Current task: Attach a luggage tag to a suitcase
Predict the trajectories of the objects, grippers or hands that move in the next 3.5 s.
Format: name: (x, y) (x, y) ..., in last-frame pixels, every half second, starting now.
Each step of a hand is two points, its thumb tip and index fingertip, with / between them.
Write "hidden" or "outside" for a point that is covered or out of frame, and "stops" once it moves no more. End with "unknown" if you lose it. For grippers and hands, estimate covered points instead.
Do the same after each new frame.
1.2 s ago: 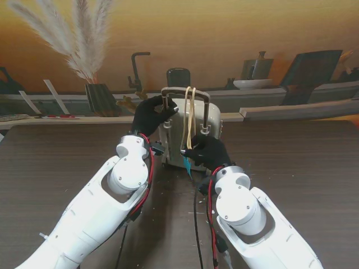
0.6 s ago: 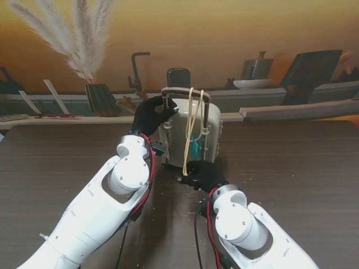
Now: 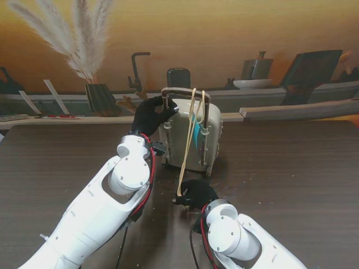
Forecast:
blue luggage tag with beige cord: (195, 133) (196, 131) (197, 128) stops
left robot hand: (177, 109)/(174, 103) (177, 109)/(174, 103) (177, 109)/(174, 101) (177, 115)/(165, 100) (167, 120)/(153, 98) (157, 157)/(144, 128) (160, 189)/(150, 163) (161, 198)/(152, 172)
right robot hand: (174, 201)/(178, 192) (176, 206)/(180, 199) (179, 200)/(183, 193) (193, 185)/(198, 174) (212, 173)/(219, 159) (228, 174)/(232, 155) (234, 182)/(236, 162) (232, 186)/(233, 166)

